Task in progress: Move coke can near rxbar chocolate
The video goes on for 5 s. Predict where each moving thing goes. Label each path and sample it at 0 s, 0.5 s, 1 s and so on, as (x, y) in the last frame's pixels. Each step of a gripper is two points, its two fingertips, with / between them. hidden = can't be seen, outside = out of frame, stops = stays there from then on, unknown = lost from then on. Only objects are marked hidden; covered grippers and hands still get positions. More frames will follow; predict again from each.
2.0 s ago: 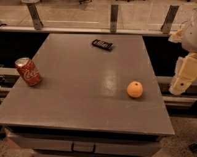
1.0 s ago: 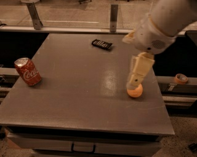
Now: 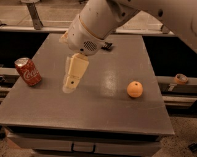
red coke can: (28, 72) (28, 72) (28, 72) (28, 72) (28, 72) (28, 72) (28, 72) (28, 72) (28, 72) (30, 68) (38, 58)
robot gripper: (67, 90)/(60, 41) (55, 90)/(50, 42) (31, 91)/(28, 48) (31, 92)/(29, 50) (36, 93)/(38, 52) (38, 93)/(45, 53) (34, 92)/(42, 55) (24, 91)/(31, 60) (22, 85)/(28, 63) (24, 77)/(31, 61) (32, 67)/(39, 50)

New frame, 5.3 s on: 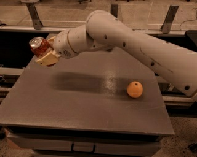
red coke can: (43, 52) (57, 45) (83, 34) (95, 29) (105, 28) (113, 32) (115, 38) (117, 41) stops
robot gripper: (37, 61)/(44, 43) (52, 54)/(58, 35) (78, 43)/(84, 25) (89, 36)/(96, 20) (99, 35)/(106, 20) (106, 38)/(114, 25) (109, 43)/(117, 31) (110, 46)/(118, 35) (109, 47)/(119, 35) (110, 52)/(124, 33) (121, 46)/(137, 24)

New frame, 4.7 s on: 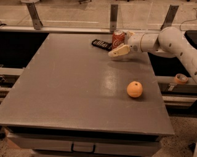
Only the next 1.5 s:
robot gripper: (110, 54)/(126, 32) (127, 41)/(143, 20) (144, 29)/(161, 9) (155, 20)/(172, 1)

